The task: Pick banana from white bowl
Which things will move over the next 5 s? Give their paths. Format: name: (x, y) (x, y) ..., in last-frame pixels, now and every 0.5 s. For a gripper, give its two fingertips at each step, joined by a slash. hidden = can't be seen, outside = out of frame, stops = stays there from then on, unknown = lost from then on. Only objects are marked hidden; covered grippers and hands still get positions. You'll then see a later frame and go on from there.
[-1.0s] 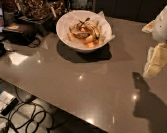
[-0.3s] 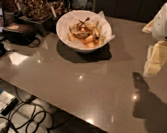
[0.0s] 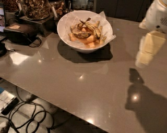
robot gripper: (140, 65)/(140, 26) (124, 49)/(132, 15) (116, 43)/(128, 12) (103, 31)/(123, 11) (95, 25)/(117, 10) (88, 22)/(112, 9) (85, 22)/(107, 13) (85, 23)/(104, 17) (83, 25)/(103, 19) (85, 28)/(100, 23) (87, 31)/(100, 27)

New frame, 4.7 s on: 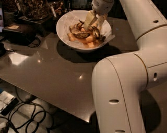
brown-spotted ripe banana: (92, 29) (93, 29) (94, 28) (95, 27) (96, 25) (96, 24) (96, 23) (97, 22) (96, 23) (92, 25) (87, 29)
robot gripper: (86, 29)/(99, 25) (88, 31)/(100, 28) (90, 32)/(100, 29) (93, 31)/(99, 27) (93, 29)/(99, 26) (93, 28)/(98, 24) (92, 26)/(97, 22) (93, 26)/(98, 21) (91, 26)/(96, 22) (87, 28)/(92, 24) (83, 33)/(88, 28)

